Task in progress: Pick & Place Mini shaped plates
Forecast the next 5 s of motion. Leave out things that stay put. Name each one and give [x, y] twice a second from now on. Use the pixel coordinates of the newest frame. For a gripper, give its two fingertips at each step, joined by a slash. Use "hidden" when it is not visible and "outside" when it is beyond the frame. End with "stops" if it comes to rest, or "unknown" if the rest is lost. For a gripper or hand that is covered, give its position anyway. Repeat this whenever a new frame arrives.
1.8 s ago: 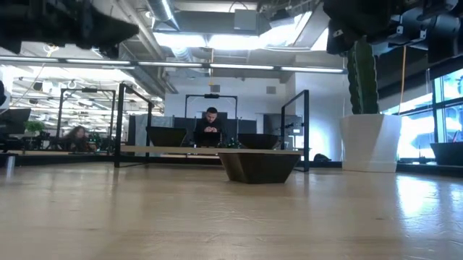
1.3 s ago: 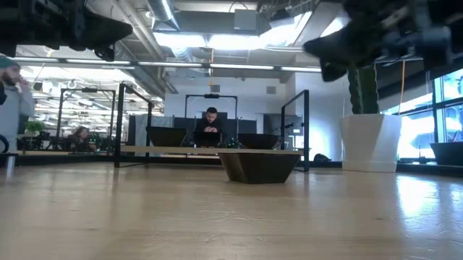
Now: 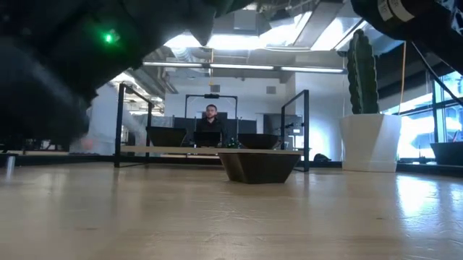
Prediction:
small black fluted dish: hidden hidden hidden hidden hidden hidden hidden hidden [208, 92] [203, 117] [206, 121]
robot's right gripper: outside outside outside outside outside outside [19, 67]/[19, 67] outside [211, 81]/[211, 81] [205, 110]/[205, 110] [208, 113]/[208, 113]

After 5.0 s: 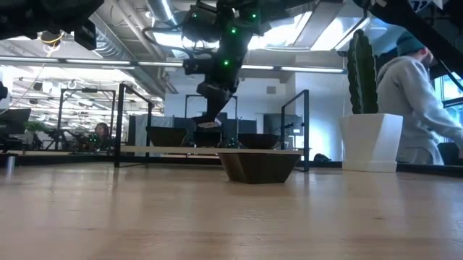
small black fluted dish: [206, 121] [205, 123] [207, 125] [205, 133] [204, 136] stops
robot's left gripper: outside outside outside outside outside outside [103, 7]/[103, 7] [103, 10]/[103, 10] [103, 22]/[103, 22] [118, 42]/[118, 41] [183, 70]/[182, 70]
robot's right gripper: [208, 113]/[208, 113] [207, 114]/[207, 114] [211, 117]/[211, 117] [211, 122]/[211, 122] [212, 121]/[212, 118] [220, 84]/[221, 83] outside outside outside outside outside

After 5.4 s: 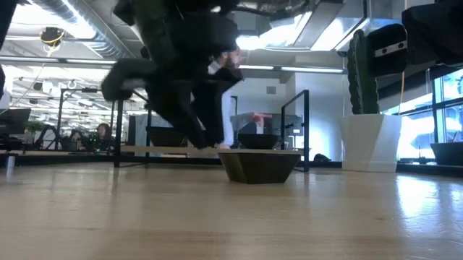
black hexagonal dish: [259, 168] [258, 168] [251, 158] [223, 113] [195, 68] [172, 69] [168, 101] [168, 114] [169, 118] [169, 116] [167, 124]
robot's left gripper: [221, 141]/[205, 145] [238, 155]/[219, 166] [242, 173]/[225, 183] [232, 177]/[232, 177] [211, 72]/[211, 72] [172, 70]/[172, 70] [166, 105]/[166, 105] [163, 128]/[163, 128] [164, 124]/[164, 124] [165, 120]/[165, 120] [165, 127]/[165, 128]
robot's right gripper: outside/[407, 0] outside/[406, 0] outside/[406, 1] [409, 1]/[406, 3] [409, 1]/[406, 2] [408, 1]/[406, 2] [409, 2]/[406, 4] [409, 6]/[406, 7] stops

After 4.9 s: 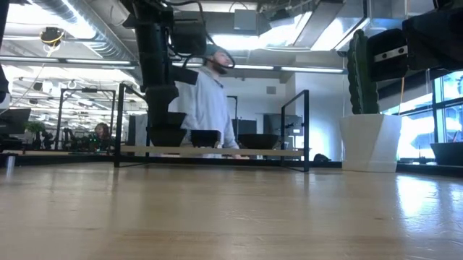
black hexagonal dish: [167, 122] [169, 130] [169, 135] stops
robot's left gripper: [164, 127]/[164, 128] [168, 127]/[168, 128] [174, 113]/[175, 115] [155, 12]/[154, 8] [59, 30]/[59, 30] [42, 55]/[42, 54] [24, 63]/[24, 63] outside outside outside outside
robot's right gripper: [409, 9]/[406, 11] [409, 9]/[406, 11] [409, 9]/[407, 11] [410, 12]/[407, 13] [409, 13]/[407, 14] [409, 11]/[407, 13] [410, 20]/[407, 21] [410, 22]/[407, 23] [409, 16]/[407, 17] stops

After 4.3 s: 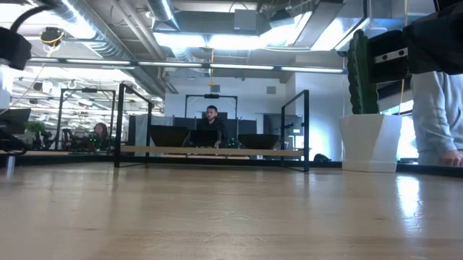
black fluted bowl: hidden hidden hidden hidden [66, 66] [197, 27] [205, 85] [206, 132] stops
robot's left gripper: outside outside outside outside [53, 63]/[53, 63] [192, 19]/[192, 19] [205, 91]/[205, 91] [207, 122]/[207, 122] [207, 126]/[207, 127] [208, 121]/[206, 125] [212, 104]/[208, 110]

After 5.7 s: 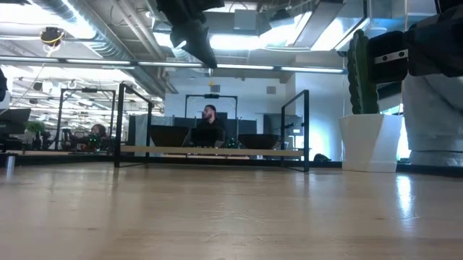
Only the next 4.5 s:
robot's left gripper: [216, 64]/[215, 67] [216, 65]/[215, 67] [210, 69]/[210, 71] [201, 73]/[201, 74] [203, 74]/[201, 74] [201, 75]/[200, 75] [194, 90]/[194, 90] [185, 90]/[185, 90] [125, 44]/[124, 44] [116, 54]/[116, 54]
robot's right gripper: [410, 21]/[407, 22] [410, 21]/[407, 22] [408, 7]/[406, 8] [410, 12]/[408, 13] [425, 5]/[422, 6] [425, 4]/[422, 6] [425, 8]/[422, 9] [427, 26]/[424, 28] [374, 38]/[372, 39] [348, 43]/[346, 44]

